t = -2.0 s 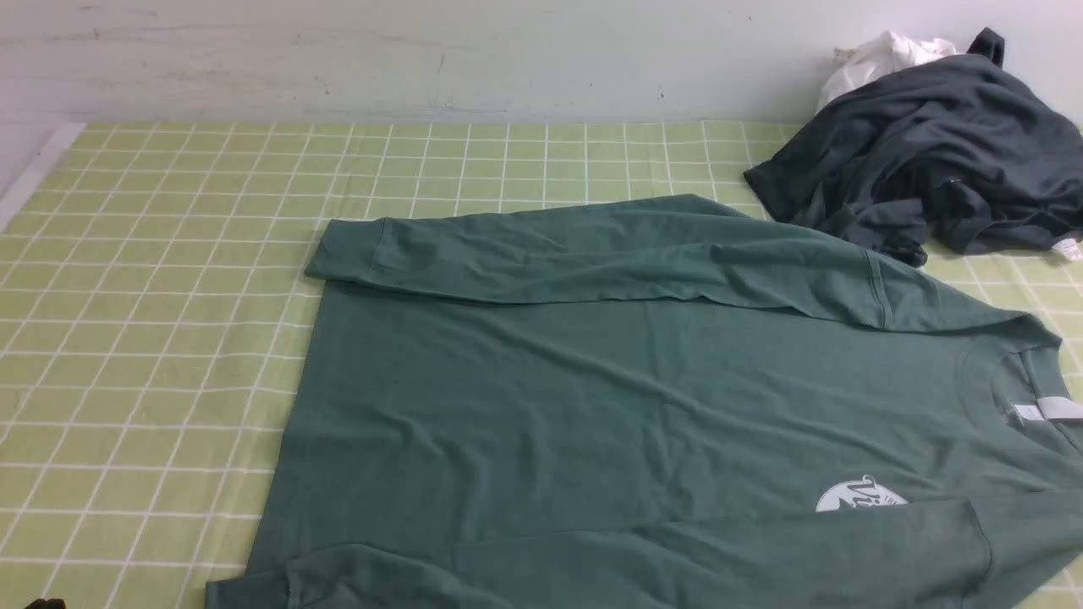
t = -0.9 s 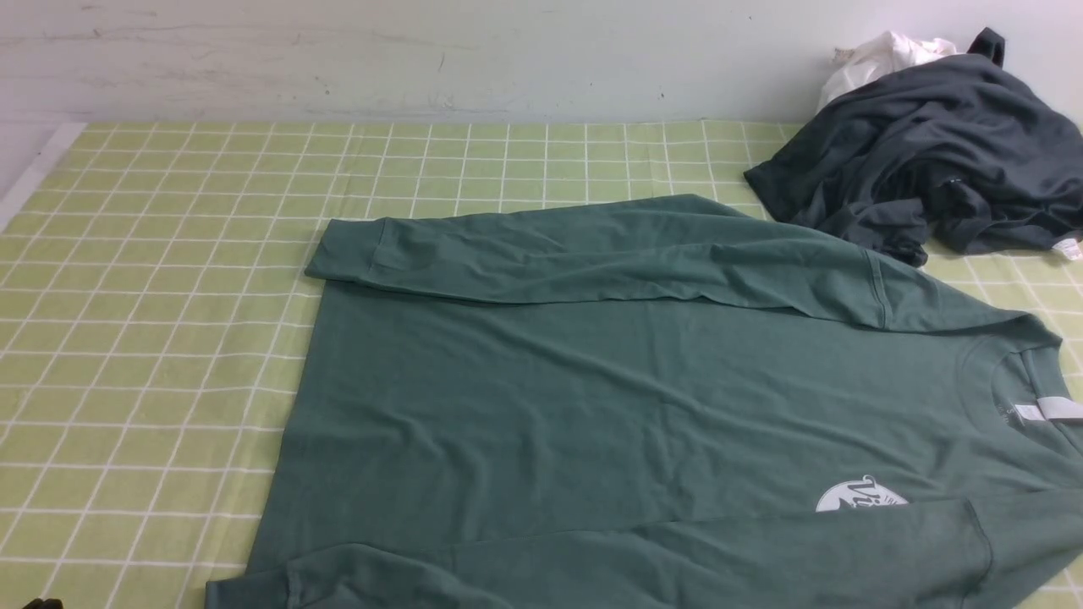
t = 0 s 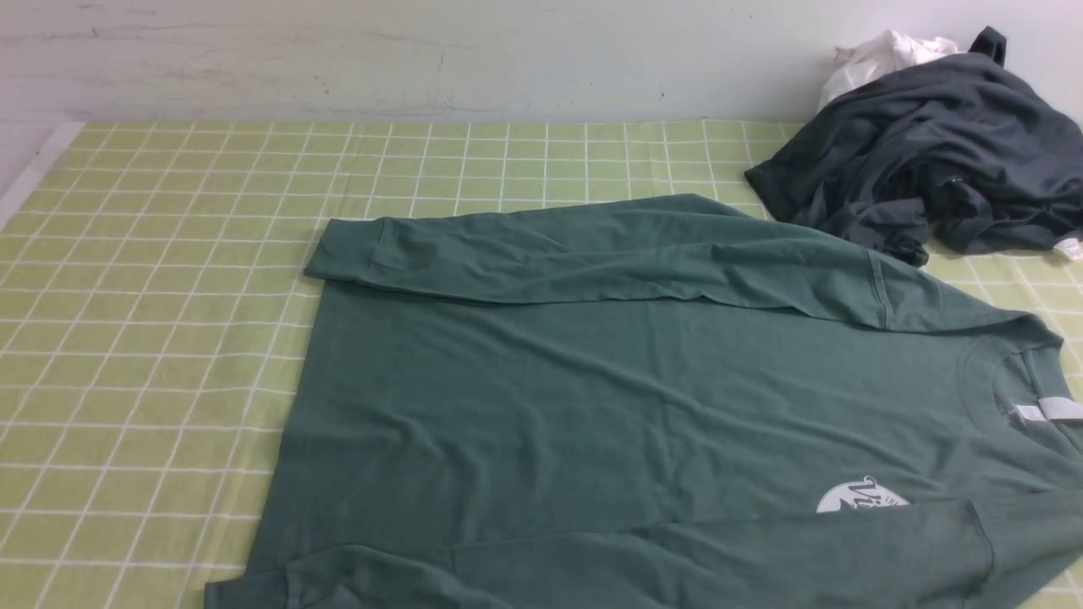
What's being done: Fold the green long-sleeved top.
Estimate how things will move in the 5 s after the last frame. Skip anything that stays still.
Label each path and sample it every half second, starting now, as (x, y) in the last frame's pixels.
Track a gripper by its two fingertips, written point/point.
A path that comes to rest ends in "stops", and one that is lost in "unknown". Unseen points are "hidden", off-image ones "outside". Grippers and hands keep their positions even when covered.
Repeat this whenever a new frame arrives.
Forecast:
robot's left gripper: outside outside (205, 587)/(218, 587) (196, 591)/(254, 587) (237, 583)/(244, 582) (208, 600)/(267, 596) (230, 585)/(235, 585) (214, 383)/(219, 384) (306, 296)/(311, 297) (294, 252)/(332, 255) (326, 261)/(329, 261)
robot's right gripper: outside outside (908, 556)/(908, 556) (876, 550)/(876, 550) (875, 546)/(875, 546) stops

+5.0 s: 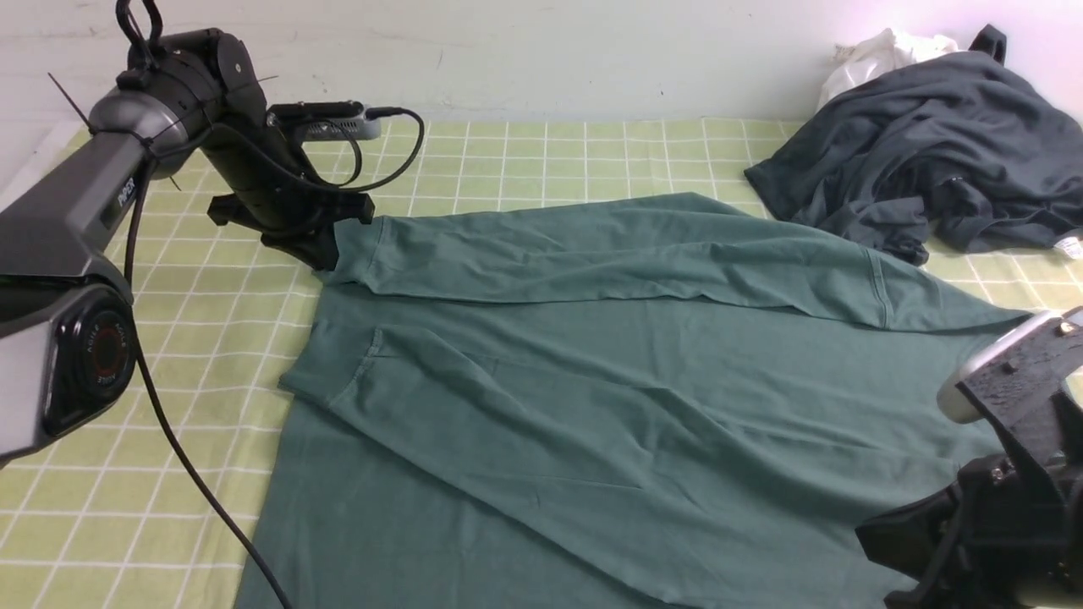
robot's left gripper: (326, 261)/(329, 261) (308, 229)/(308, 229) (257, 468)/(257, 468) outside outside outside outside outside outside outside outside
robot's right gripper: (872, 538)/(872, 538) (873, 550)/(873, 550) (864, 557)/(864, 557) (863, 574)/(863, 574) (853, 573)/(853, 573) (844, 568)/(844, 568) (896, 502)/(898, 494) (1000, 597)/(997, 556) (961, 592)/(954, 560) (972, 538)/(973, 536) (941, 516)/(941, 515)

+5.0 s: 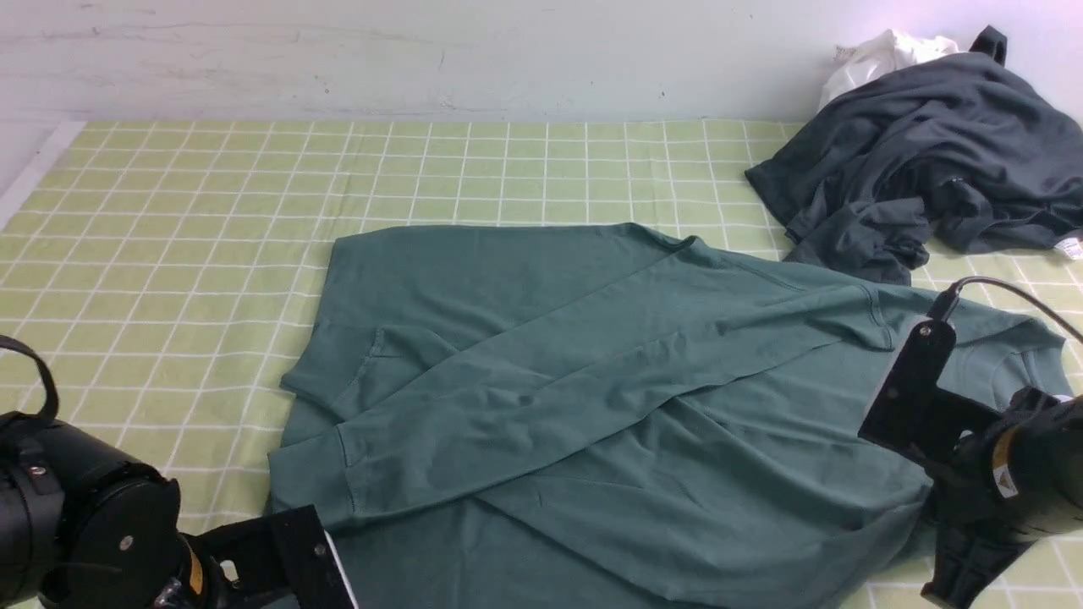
green long-sleeved top: (633, 430) (633, 430) (633, 430) (629, 389) (626, 348) (640, 311) (645, 313) stops
robot's left gripper: outside outside outside (218, 461)/(220, 462) (266, 224)/(267, 224) (306, 216)/(311, 217) (260, 159)/(303, 166) (296, 120)/(296, 120) (127, 395)/(127, 395) (174, 422)/(174, 422) (172, 414)/(172, 414)
robot's right gripper: (941, 516)/(941, 515) (932, 516)/(932, 515) (946, 529)/(946, 528) (990, 441)/(990, 440) (870, 253)/(870, 251) (816, 229)/(820, 225) (787, 220)/(808, 214) (678, 208)/(678, 208) (881, 132)/(898, 129) (1024, 345)/outside (1011, 350)/(1033, 355)

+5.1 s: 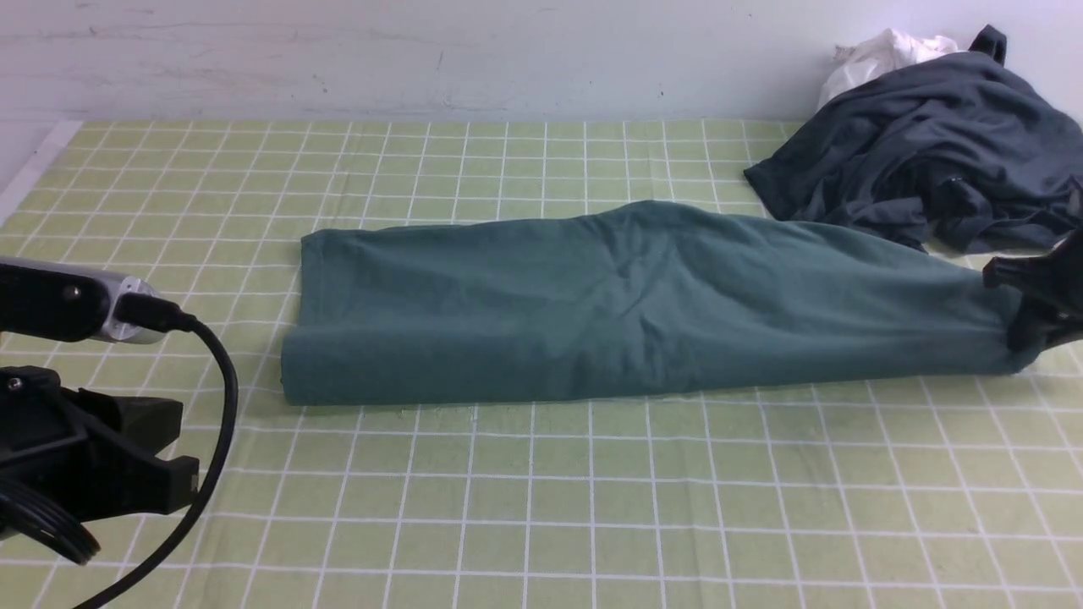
green long-sleeved top: (650, 306) (645, 293) (589, 304) (562, 321) stops
robot's left gripper: (171, 414)/(171, 414) (182, 409)/(182, 409) (183, 409)/(183, 409) (181, 402)/(181, 402) (143, 363)/(143, 363) (15, 371)/(15, 371) stops
robot's right gripper: (1021, 343)/(1030, 345) (1020, 58)/(1025, 58) (461, 198)/(468, 198) (434, 231)/(466, 228) (416, 243)/(416, 243) outside (1006, 415)/(1006, 415) outside outside outside outside

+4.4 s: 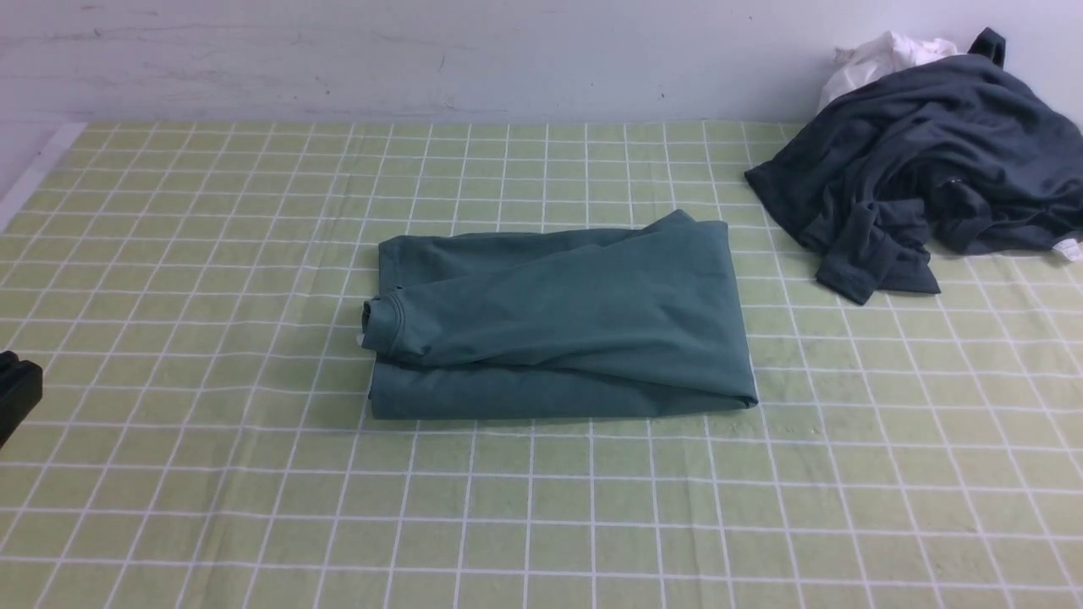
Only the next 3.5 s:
robot's left gripper: (16, 371)/(16, 371) (16, 371)/(16, 371) outside outside stops

